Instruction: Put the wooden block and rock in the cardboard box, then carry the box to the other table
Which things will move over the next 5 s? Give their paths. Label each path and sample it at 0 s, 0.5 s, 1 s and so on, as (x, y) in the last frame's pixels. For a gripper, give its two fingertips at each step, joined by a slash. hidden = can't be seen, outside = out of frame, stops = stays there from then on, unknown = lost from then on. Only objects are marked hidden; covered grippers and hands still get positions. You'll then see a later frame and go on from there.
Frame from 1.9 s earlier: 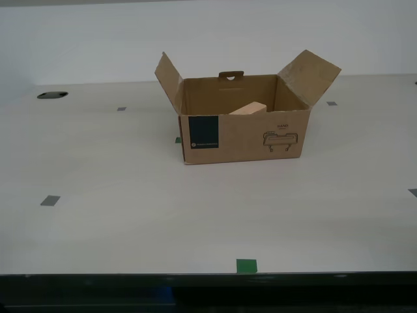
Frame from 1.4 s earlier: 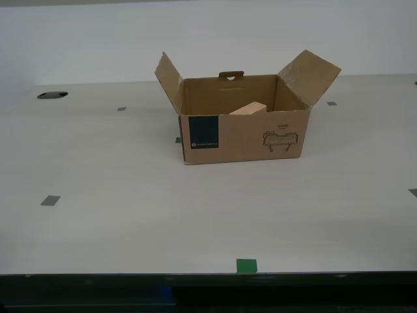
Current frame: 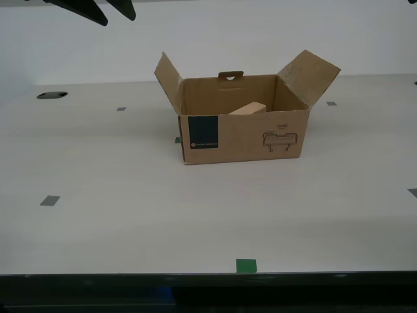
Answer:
left gripper: (106, 25)/(134, 20) (105, 25)/(133, 20) (105, 25)/(133, 20) (105, 25)/(133, 20) (106, 25)/(134, 20) (106, 25)/(134, 20) (106, 25)/(134, 20) (106, 25)/(134, 20) (106, 25)/(134, 20) (107, 22)/(135, 17) (122, 53)/(149, 47)

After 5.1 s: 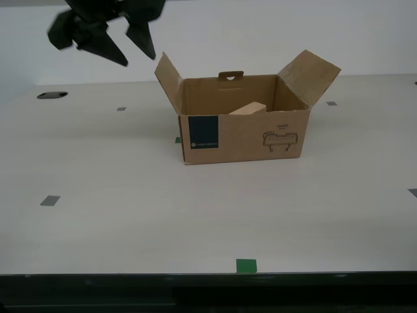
open cardboard box: (244, 115) (244, 115) (244, 115) (245, 115) (249, 115) (250, 115) (250, 115) (249, 114) (250, 100) (255, 77) (259, 55)
wooden block: (248, 118) (248, 118) (248, 118) (248, 118) (251, 118) (251, 117) (251, 117) (250, 116) (251, 104) (257, 82) (262, 61)
left gripper: (126, 65)/(154, 59) (166, 87)/(191, 80) (157, 86)/(179, 80) (159, 89)/(181, 82) (165, 97)/(187, 90) (173, 98)/(189, 93) (181, 95)/(189, 93) (183, 91)/(187, 89) (181, 78)/(185, 77) (182, 57)/(185, 56) (181, 34)/(185, 33)
right gripper: outside (316, 41)/(353, 49) (299, 78)/(332, 83) (290, 84)/(324, 90) (289, 86)/(323, 91) (292, 87)/(317, 91) (297, 88)/(307, 90) (299, 87)/(303, 88) (303, 73)/(307, 74) (312, 46)/(316, 48) (322, 20)/(326, 22)

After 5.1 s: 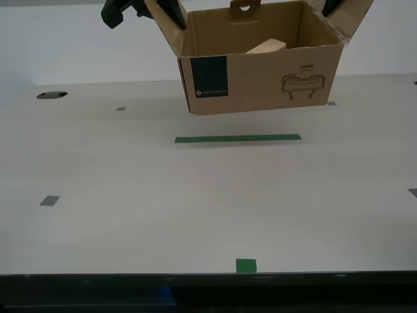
open cardboard box: (260, 52) (263, 48) (262, 45) (261, 40) (260, 39) (262, 39) (264, 41) (265, 41) (266, 42) (266, 44) (267, 46)
left gripper: (181, 31)/(185, 29) (182, 26)/(186, 25) (183, 23)/(187, 22) (186, 13)/(190, 11) (187, 10)/(191, 9) (188, 11)/(192, 10) (189, 14)/(193, 12) (190, 13)/(194, 11) (192, 13)/(195, 11) (191, 15)/(195, 14) (189, 20)/(193, 19)
right gripper: (324, 16)/(328, 18) (326, 12)/(330, 14) (325, 11)/(329, 13) (326, 11)/(330, 13) (327, 12)/(331, 14) (328, 13)/(332, 15) (330, 15)/(334, 17) (330, 16)/(334, 17) (332, 17)/(336, 19) stops

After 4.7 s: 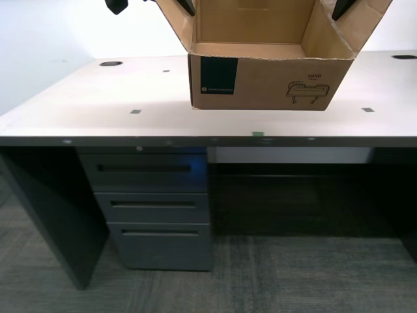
open cardboard box: (267, 45) (267, 48) (268, 48) (268, 49) (268, 50) (268, 50) (270, 52) (271, 54) (272, 55) (275, 55) (279, 55)
left gripper: (190, 17)/(194, 16) (188, 22)/(192, 21) (189, 24)/(193, 23) (189, 25)/(193, 24) (189, 26)/(193, 25) (189, 27)/(193, 26) (189, 29)/(193, 28) (191, 30)/(195, 29) (191, 30)/(195, 28) (195, 29)/(199, 27) (199, 28)/(203, 26)

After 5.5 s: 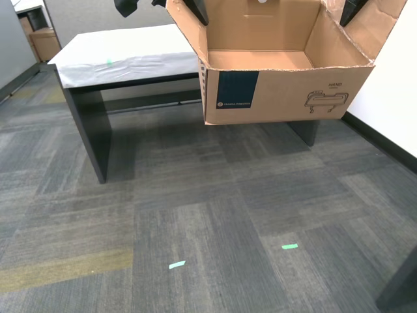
open cardboard box: (282, 55) (281, 54) (280, 53) (279, 52) (278, 52) (277, 52) (275, 50) (275, 51) (277, 52) (276, 54) (272, 56)
left gripper: (203, 27)/(207, 25) (202, 26)/(206, 25) (201, 25)/(205, 24) (200, 25)/(204, 23) (200, 25)/(204, 23) (199, 25)/(203, 23) (198, 25)/(202, 23) (198, 25)/(202, 24) (199, 26)/(202, 24) (196, 29)/(200, 28) (192, 34)/(196, 33)
right gripper: (341, 26)/(345, 28) (341, 26)/(345, 28) (340, 26)/(344, 28) (340, 25)/(344, 27) (339, 25)/(343, 27) (338, 24)/(342, 26) (336, 23)/(340, 25) (335, 23)/(339, 25) (335, 24)/(339, 26) (334, 24)/(338, 26) (331, 24)/(335, 26)

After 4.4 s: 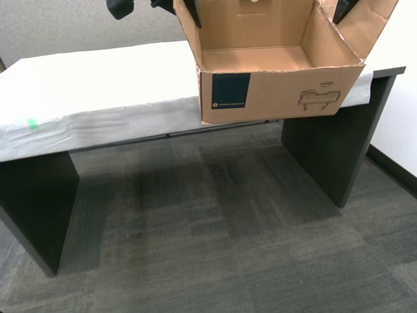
open cardboard box: (276, 53) (272, 56) (268, 59) (254, 67) (246, 77) (232, 80) (218, 83) (208, 84) (204, 82) (183, 88) (166, 94)
wooden block: hidden hidden hidden hidden (265, 107) (252, 110) (239, 113) (227, 116) (223, 116) (205, 119) hidden
left gripper: (197, 29)/(201, 27) (193, 33)/(197, 32) (189, 38)/(193, 37) (178, 42)/(181, 40) (164, 57)/(167, 55) (148, 60)/(152, 58) (135, 62)/(139, 61) (129, 61)/(133, 59) (125, 55)/(130, 53) (103, 65)/(108, 63) (93, 73)/(97, 71)
right gripper: (334, 24)/(338, 26) (331, 24)/(335, 26) (328, 23)/(332, 25) (317, 41)/(321, 43) (308, 43)/(311, 45) (294, 45)/(298, 47) (279, 48)/(283, 50) (267, 54)/(271, 56) (265, 55)/(269, 57) (242, 56)/(246, 58) (226, 64)/(230, 65)

